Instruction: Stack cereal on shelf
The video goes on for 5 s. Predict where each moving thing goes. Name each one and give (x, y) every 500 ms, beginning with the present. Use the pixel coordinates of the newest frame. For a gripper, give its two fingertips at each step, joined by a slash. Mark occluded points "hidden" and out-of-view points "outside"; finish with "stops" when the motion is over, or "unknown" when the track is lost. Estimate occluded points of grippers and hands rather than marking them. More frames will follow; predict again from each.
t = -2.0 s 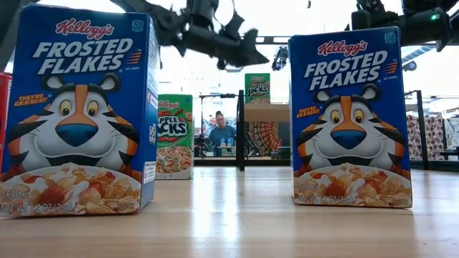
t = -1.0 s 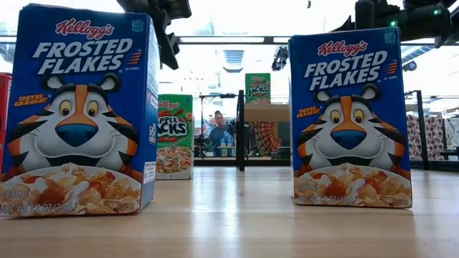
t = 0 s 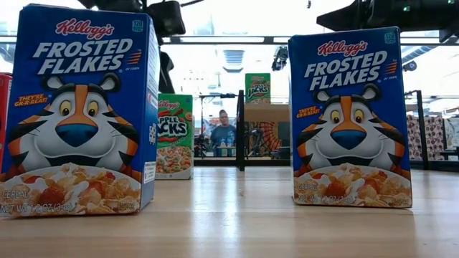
green Apple Jacks cereal box: (168, 137) (168, 137) (169, 134) (200, 79) (240, 32) (254, 45) (261, 69) (262, 80) stops
robot's left gripper: (173, 100)/(163, 92) (170, 118)/(158, 113) (167, 119)/(160, 116) (196, 71)/(189, 67) (233, 12)/(229, 9) (248, 36)/(249, 35) (251, 59)/(253, 59) (252, 60)/(254, 59) (235, 50)/(235, 48) (241, 63)/(240, 62) (246, 69)/(246, 69)
robot's right gripper: (318, 17)/(318, 17) (318, 18)/(318, 18) (318, 18)/(318, 18) (318, 18)/(318, 18) (318, 18)/(318, 18) (318, 18)/(318, 18) (318, 19)/(318, 19) (318, 19)/(318, 19) (318, 20)/(318, 20) (301, 39)/(301, 39) (285, 55)/(285, 55)

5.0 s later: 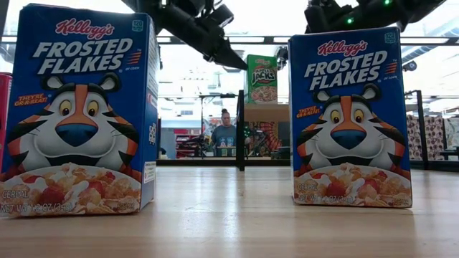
robot's left gripper: (246, 69)/(246, 69) (248, 75)/(248, 75) (247, 77)/(247, 77) (252, 76)/(252, 76) (251, 84)/(251, 84) (250, 85)/(251, 85) (250, 85)/(250, 85) (247, 86)/(247, 86) (247, 86)/(247, 86) (244, 84)/(244, 84) (228, 58)/(228, 58)
robot's right gripper: (285, 55)/(285, 55) (285, 57)/(285, 57) (288, 78)/(288, 78) (280, 90)/(280, 90) (279, 89)/(279, 89) (272, 86)/(272, 86) (271, 94)/(271, 94) (271, 96)/(271, 96) (273, 96)/(273, 96) (275, 88)/(275, 88) (274, 57)/(274, 57)

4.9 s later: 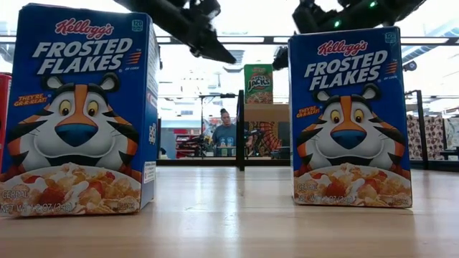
blue Frosted Flakes cereal box: (349, 119) (349, 119) (349, 119) (349, 119) (349, 119) (349, 119) (349, 119) (348, 119) (347, 119) (346, 97) (324, 52)
robot's left gripper: (234, 62)/(234, 62) (201, 44)/(201, 44) (185, 38)/(185, 37) stops
robot's right gripper: (274, 64)/(274, 64) (276, 32)/(276, 32) (288, 17)/(288, 17) outside (351, 2)/(348, 12) outside/(323, 36) (354, 34)/(334, 69) (355, 44)/(338, 71) (352, 45)/(338, 68) (352, 42)/(338, 62) (333, 9)/(325, 21)

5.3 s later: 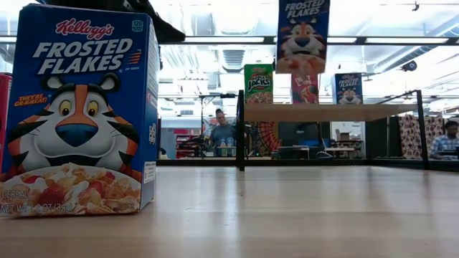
blue Frosted Flakes cereal box: (303, 28) (324, 38) (346, 56) (351, 73) (346, 78) (347, 79) (350, 81) stops
robot's right gripper: outside/(306, 8) (324, 9)/(322, 12) (351, 41)/(349, 40) (352, 54)/(350, 54) (345, 61)/(345, 60) (344, 60)/(344, 61) (344, 61)/(344, 60) (336, 46)/(338, 46) (339, 53)/(342, 54) (347, 60)/(347, 60) (351, 63)/(351, 63)

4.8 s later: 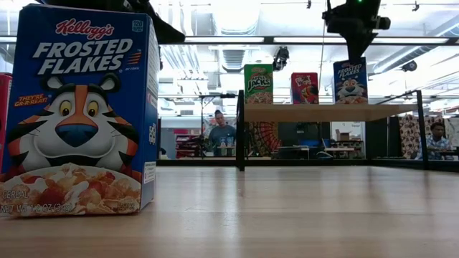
robot's right gripper: (351, 64)/(351, 64) (351, 63)/(351, 63) (357, 72)/(357, 72) (360, 73)/(360, 73) (351, 76)/(351, 76) (354, 74)/(354, 74) (359, 81)/(359, 81) (364, 101)/(364, 101) (357, 96)/(357, 96) (333, 83)/(333, 83) (312, 68)/(312, 68)

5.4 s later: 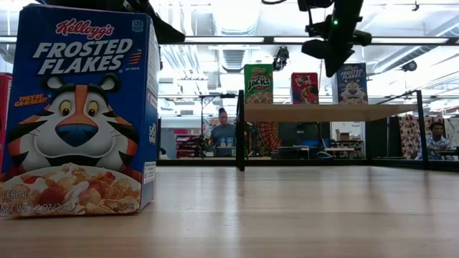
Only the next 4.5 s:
robot's right gripper: (328, 76)/(328, 76) (337, 76)/(337, 76) (340, 74)/(340, 74) (339, 71)/(339, 71) (328, 50)/(328, 50) (356, 63)/(356, 63) (353, 74)/(353, 74) (350, 76)/(350, 76) (341, 66)/(341, 66) (315, 50)/(315, 50)

